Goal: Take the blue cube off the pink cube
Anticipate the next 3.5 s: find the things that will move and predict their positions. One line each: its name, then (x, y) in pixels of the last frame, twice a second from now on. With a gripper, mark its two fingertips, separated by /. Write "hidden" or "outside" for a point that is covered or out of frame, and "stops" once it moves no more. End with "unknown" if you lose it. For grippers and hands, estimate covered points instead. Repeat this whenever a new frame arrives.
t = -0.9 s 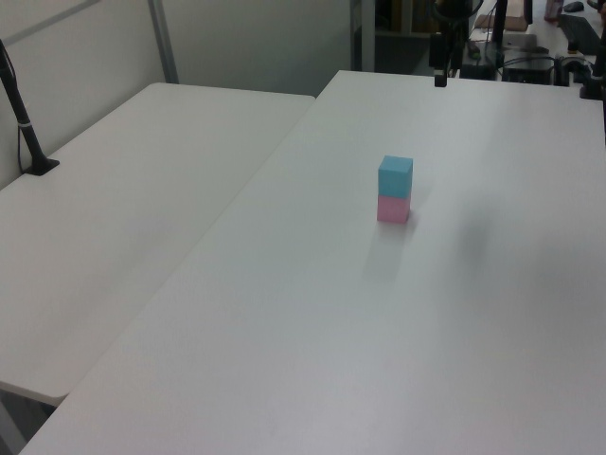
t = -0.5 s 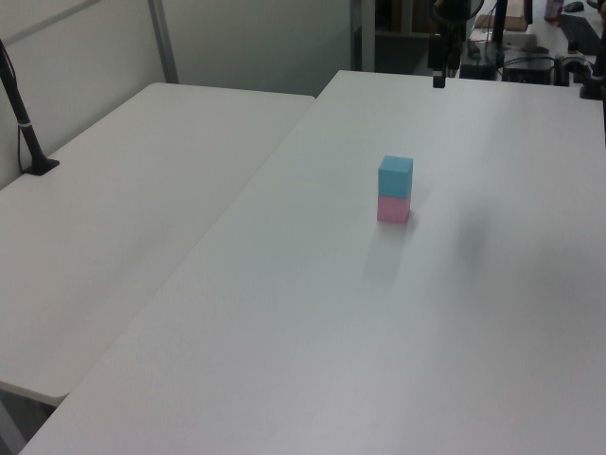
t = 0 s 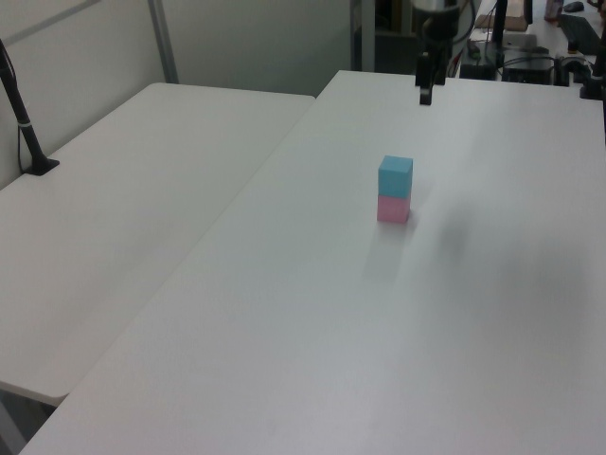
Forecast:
blue cube: (395, 176) (395, 176) (394, 178) (418, 183) (449, 230) (470, 285) (474, 294) (474, 295)
gripper: (439, 88)/(426, 107) (413, 137)/(402, 160) (403, 168)/(394, 191) (411, 157)/(406, 172) (460, 230)/(460, 249) (473, 281)/(475, 303) (474, 271)/(474, 307) (458, 131)/(449, 154)

